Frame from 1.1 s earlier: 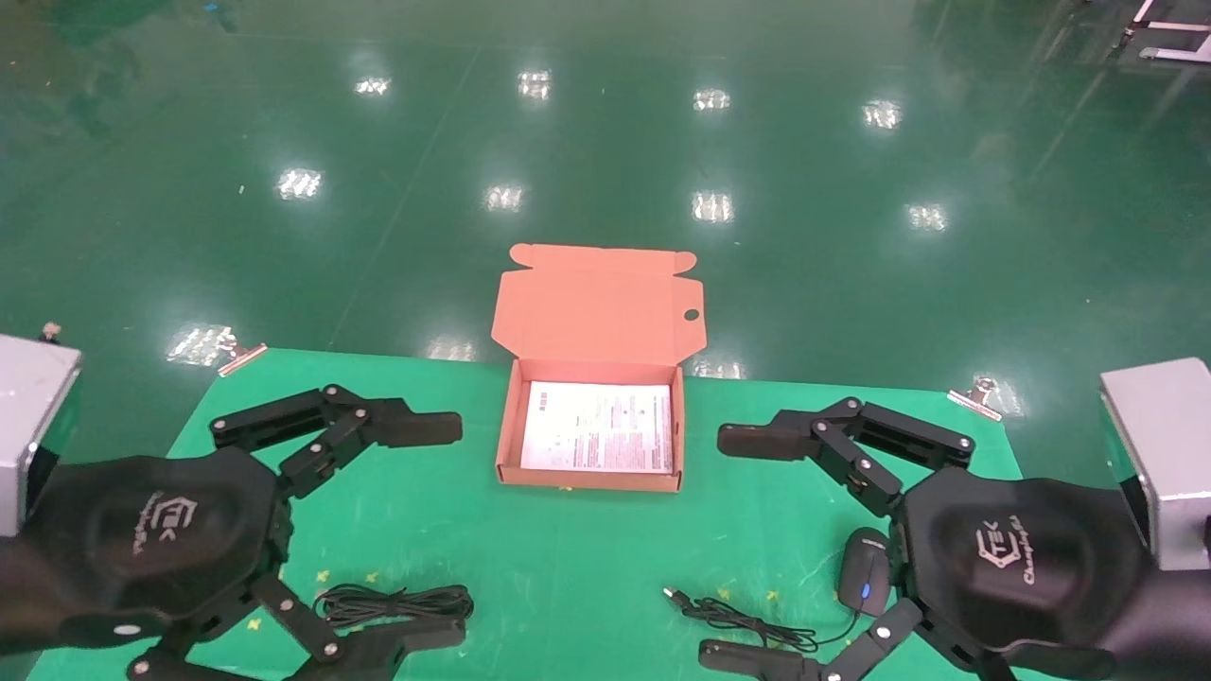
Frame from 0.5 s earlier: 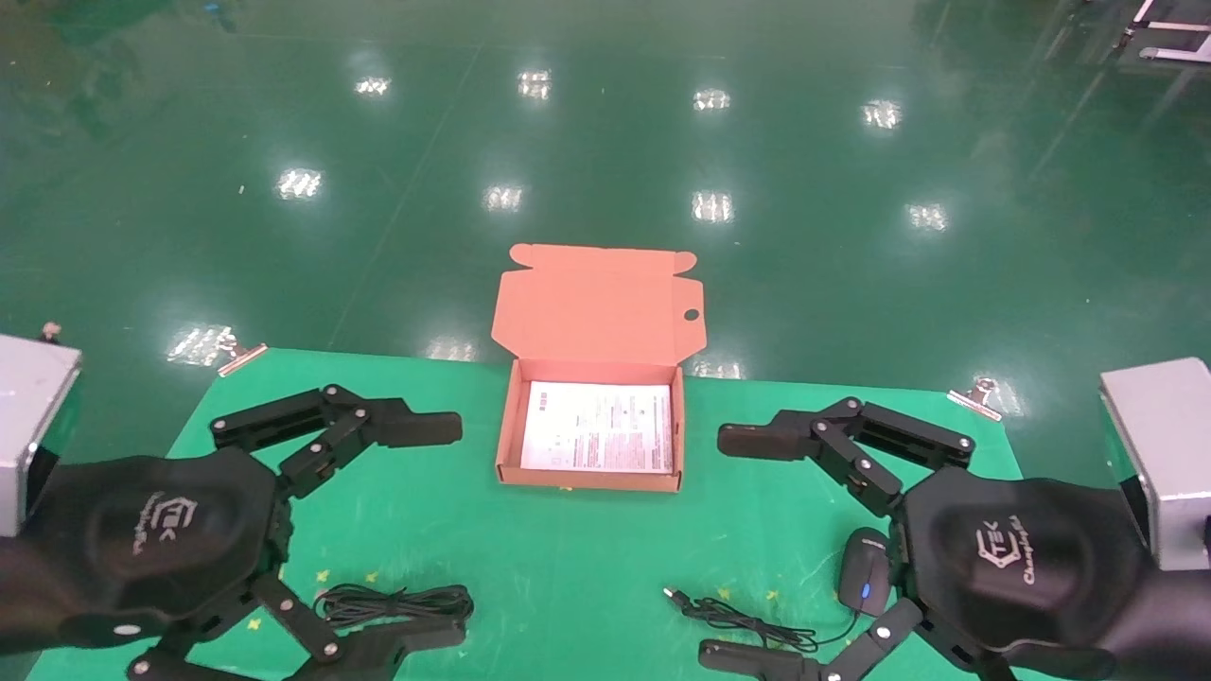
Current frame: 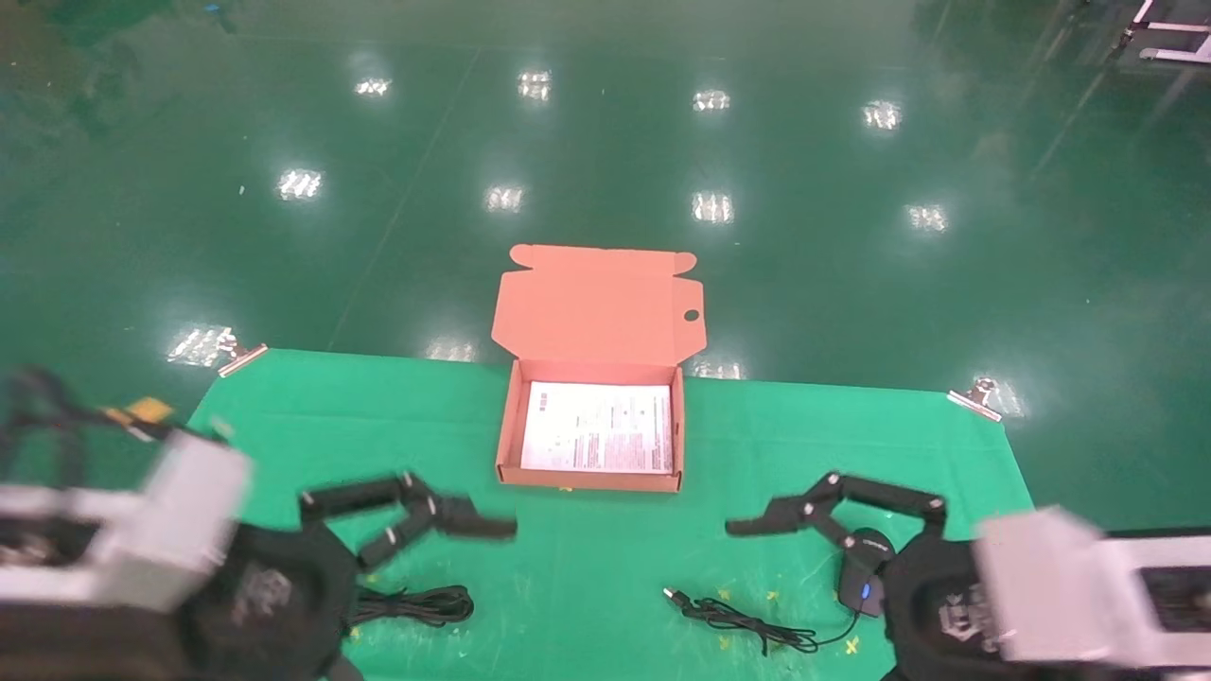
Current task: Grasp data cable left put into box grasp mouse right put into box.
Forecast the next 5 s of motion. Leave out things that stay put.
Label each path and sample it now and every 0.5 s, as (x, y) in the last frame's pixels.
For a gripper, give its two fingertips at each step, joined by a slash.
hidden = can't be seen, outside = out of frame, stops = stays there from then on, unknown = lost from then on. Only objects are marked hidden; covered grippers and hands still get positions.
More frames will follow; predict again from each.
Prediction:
coiled black data cable: (394, 605) (394, 605) (394, 605) (394, 605) (394, 605) (394, 605) (394, 607) (395, 609) (382, 554) (399, 396) (458, 263)
black wired mouse: (863, 573) (863, 573) (863, 573) (863, 573) (863, 573) (863, 573) (863, 573) (863, 573) (866, 551) (782, 425) (646, 279)
robot's left gripper: outside/(497, 532) outside/(462, 618) (380, 677)/(401, 591) (392, 658)/(394, 583) (397, 652)/(391, 581) (399, 648)/(394, 585) (401, 638)/(398, 596) (402, 625)/(401, 611) (387, 559)/(387, 550) (395, 391)/(395, 383) (456, 271)/(455, 263)
robot's right gripper: outside/(736, 537) outside/(778, 600) outside/(789, 597) (793, 679)/(769, 598) (788, 679)/(766, 602) (785, 675)/(766, 606) (778, 661)/(766, 619) (772, 646)/(768, 633) (791, 552)/(790, 548) (782, 339)/(782, 335) (669, 165)/(668, 160)

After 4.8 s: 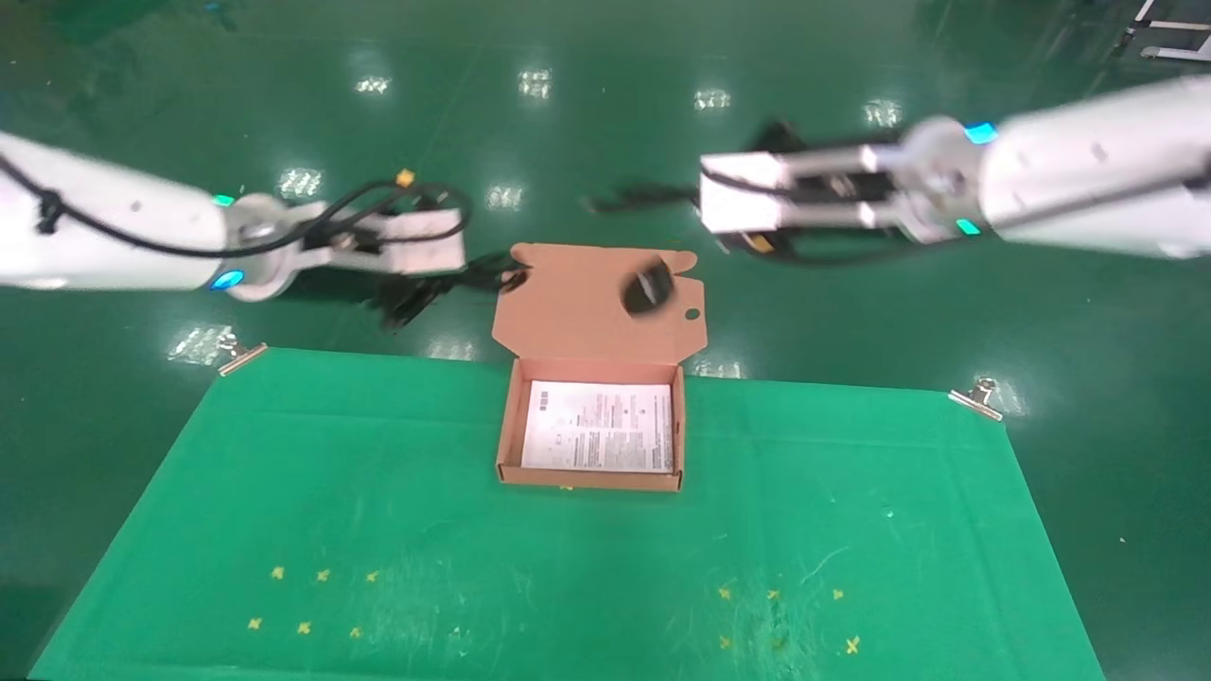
coiled black data cable: (448, 284) (471, 233) (370, 253) (355, 257) (357, 257) (358, 257) (448, 304) (550, 345) (576, 395) (581, 428) (581, 428)
black wired mouse: (649, 286) (641, 269) (608, 327) (576, 402) (585, 433) (596, 443) (601, 451) stops
robot's left gripper: (435, 306)/(434, 298) (458, 249)/(458, 241) (375, 265)/(374, 256) (350, 270)/(349, 262) (350, 271)/(348, 263) (351, 272)/(349, 264) (432, 308)/(431, 301) (541, 351)/(541, 344) (563, 366)/(563, 358) (560, 340)/(558, 318) (548, 309)/(538, 262)
robot's right gripper: (712, 223)/(712, 219) (631, 130)/(631, 126) (595, 215)/(595, 211) (577, 318)/(577, 314) (584, 371)/(584, 368) (582, 375)/(583, 370) (629, 340)/(631, 319) (699, 310)/(705, 260) (731, 329)/(736, 257) (726, 275)/(733, 196) (723, 226)/(729, 142)

